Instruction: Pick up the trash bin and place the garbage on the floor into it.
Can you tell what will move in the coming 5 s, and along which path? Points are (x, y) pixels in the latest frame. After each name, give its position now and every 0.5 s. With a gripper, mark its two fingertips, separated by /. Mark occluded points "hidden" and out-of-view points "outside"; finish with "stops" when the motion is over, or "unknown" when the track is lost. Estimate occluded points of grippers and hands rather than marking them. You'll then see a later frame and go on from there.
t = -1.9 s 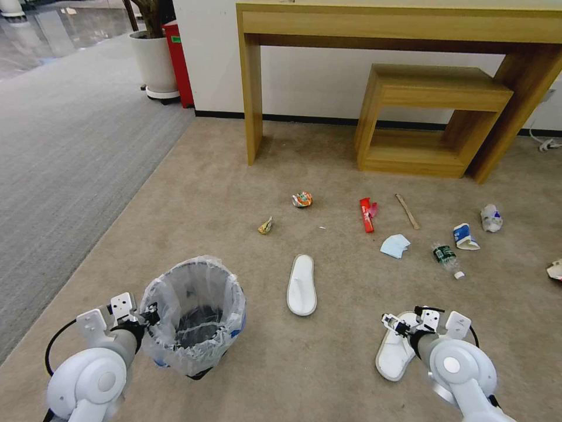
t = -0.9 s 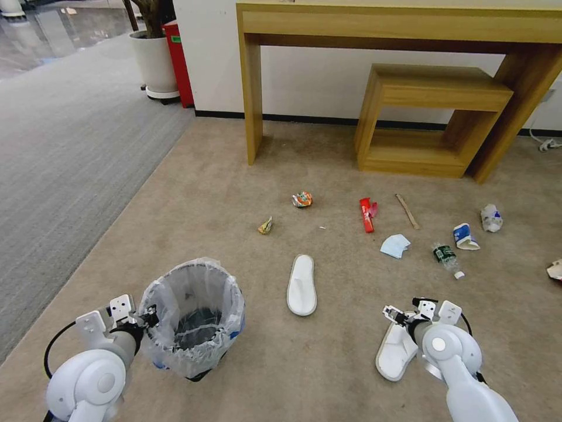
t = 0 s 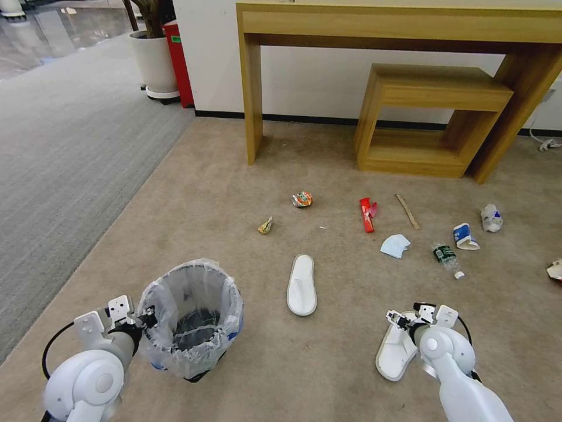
white slipper: (398, 346) (398, 346) (398, 346) (398, 346) (398, 346) (398, 346) (398, 346) (398, 346) (398, 345) (398, 344) (394, 335)
robot's right gripper: (421, 330)/(390, 313) (420, 334)/(390, 317) (421, 336)/(390, 319) (419, 338)/(389, 321) (414, 337)/(385, 321) (414, 337)/(384, 322) (412, 338)/(383, 323) (416, 338)/(387, 323) (408, 334)/(395, 327) (403, 332)/(402, 331) (402, 329)/(402, 328)

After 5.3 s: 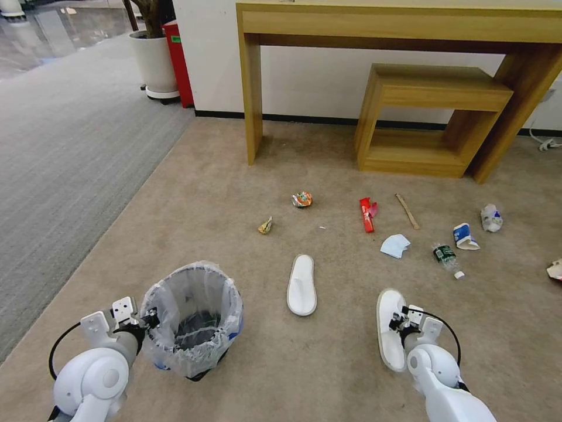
trash bin with plastic liner: (192, 319) (196, 322) (200, 326) (205, 328) (214, 330) (223, 330) (221, 320) (224, 316) (231, 318) (238, 320) (243, 321)
white slipper: (393, 330) (385, 294) (370, 277) (348, 273) (322, 268) (305, 268) (305, 270) (295, 266) (266, 262) (236, 258) (216, 258)
robot's left gripper: (155, 310)/(156, 310) (158, 312)/(159, 312) (163, 313)/(163, 313) (169, 316)/(170, 316) (181, 318)/(181, 318) (185, 311)/(185, 311) (180, 297)/(180, 296) (191, 298)/(191, 298) (200, 302)/(201, 302) (206, 303)/(207, 303) (209, 300)/(210, 300)
robot's right gripper: (397, 315)/(396, 314) (387, 281)/(387, 281) (371, 268)/(370, 268) (347, 268)/(347, 268) (318, 264)/(318, 264) (306, 263)/(306, 263) (308, 269)/(308, 269) (297, 259)/(297, 260) (274, 256)/(273, 256) (237, 255)/(237, 256) (217, 249)/(217, 250)

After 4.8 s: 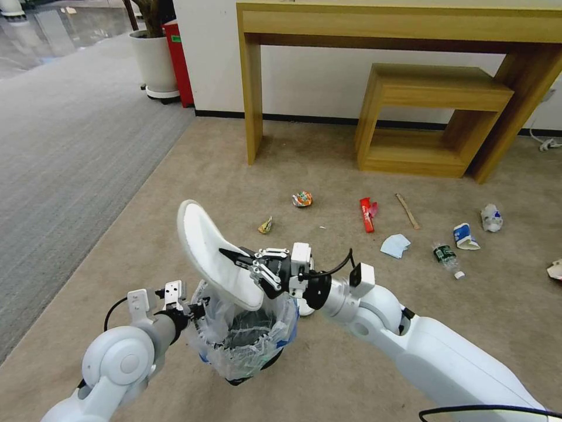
trash bin with plastic liner: (242, 322) (244, 319) (246, 317) (247, 315) (248, 315) (250, 316) (237, 304) (221, 298) (204, 293) (189, 290) (189, 291)
white slipper: (219, 256) (213, 261) (208, 267) (205, 276) (222, 290) (259, 307) (249, 297) (231, 292) (215, 287) (202, 284) (201, 286)
robot's left gripper: (209, 300)/(209, 300) (211, 299)/(211, 299) (212, 297)/(213, 297) (213, 294)/(213, 294) (215, 295)/(215, 295) (214, 297)/(215, 297) (202, 291)/(202, 291) (183, 285)/(184, 285) (163, 282)/(163, 282) (150, 281)/(150, 281) (151, 281)/(151, 281)
robot's right gripper: (223, 251)/(223, 251) (213, 251)/(213, 251) (210, 261)/(210, 262) (210, 272)/(210, 272) (217, 266)/(209, 284) (231, 256)/(213, 296) (271, 218)/(247, 247) (319, 203)/(291, 221) (358, 206)/(328, 216) (374, 221)/(343, 229) (384, 232)/(352, 240)

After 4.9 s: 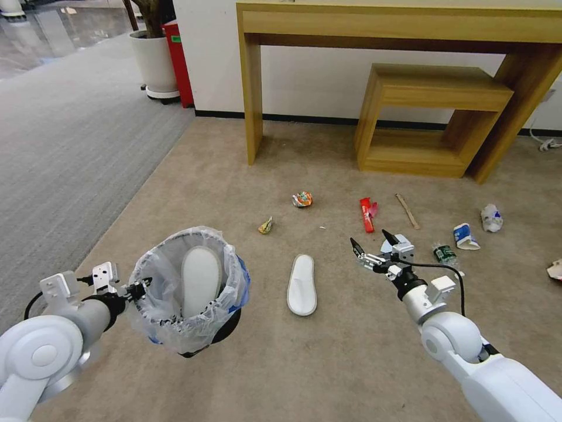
trash bin with plastic liner: (189, 291) (191, 292) (192, 292) (193, 293) (193, 293) (193, 293) (194, 294) (195, 296) (196, 298) stops
white slipper: (201, 286) (203, 288) (205, 288) (206, 288) (206, 288) (206, 288) (207, 290) (207, 292) (207, 293) (209, 295) (211, 296)
white slipper: (302, 286) (302, 286) (303, 291) (304, 296) (304, 303) (305, 314) (305, 317) stops
robot's left gripper: (151, 281)/(151, 281) (152, 282)/(153, 281) (154, 282)/(155, 282) (156, 282)/(156, 282) (156, 282)/(157, 282) (156, 281)/(156, 281) (157, 284)/(157, 284) (157, 286)/(157, 286) (158, 289)/(158, 289) (160, 291)/(160, 290) (162, 292)/(163, 292)
robot's right gripper: (384, 231)/(352, 239) (383, 237)/(353, 245) (383, 238)/(355, 245) (382, 239)/(354, 246) (381, 240)/(354, 247) (380, 240)/(353, 247) (377, 251)/(349, 258) (362, 280)/(333, 283) (340, 313)/(311, 320) (329, 336)/(300, 345) (319, 338)/(292, 348)

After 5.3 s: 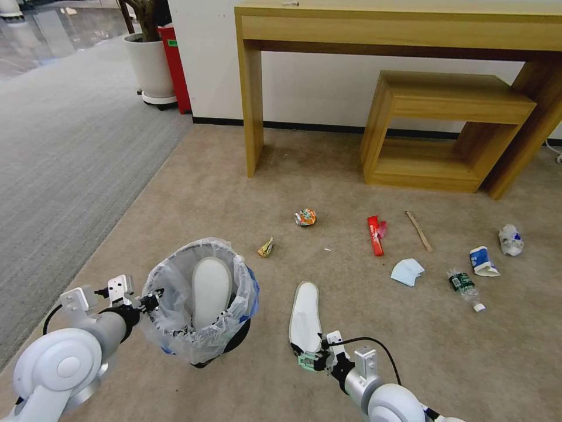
robot's right gripper: (319, 335)/(292, 345) (324, 330)/(298, 339) (328, 327)/(303, 336) (331, 328)/(306, 337) (332, 328)/(307, 336) (330, 332)/(306, 341) (333, 330)/(309, 339) (325, 328)/(300, 337) (325, 323)/(300, 332) (320, 320)/(296, 330) (318, 321)/(294, 332)

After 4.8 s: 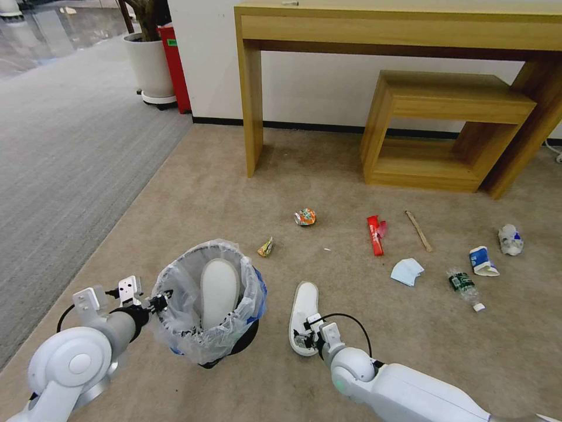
white slipper: (305, 320) (305, 320) (305, 320) (305, 320) (305, 320) (305, 320) (305, 320) (306, 320) (311, 317) (329, 306) (338, 290)
robot's right gripper: (318, 320)/(295, 330) (318, 320)/(295, 331) (319, 320)/(297, 331) (321, 321)/(298, 331) (316, 322)/(301, 329) (310, 321)/(296, 328) (304, 323)/(297, 326) (306, 325)/(306, 325) (312, 323)/(312, 323) (336, 309)/(336, 309) (336, 272)/(336, 272)

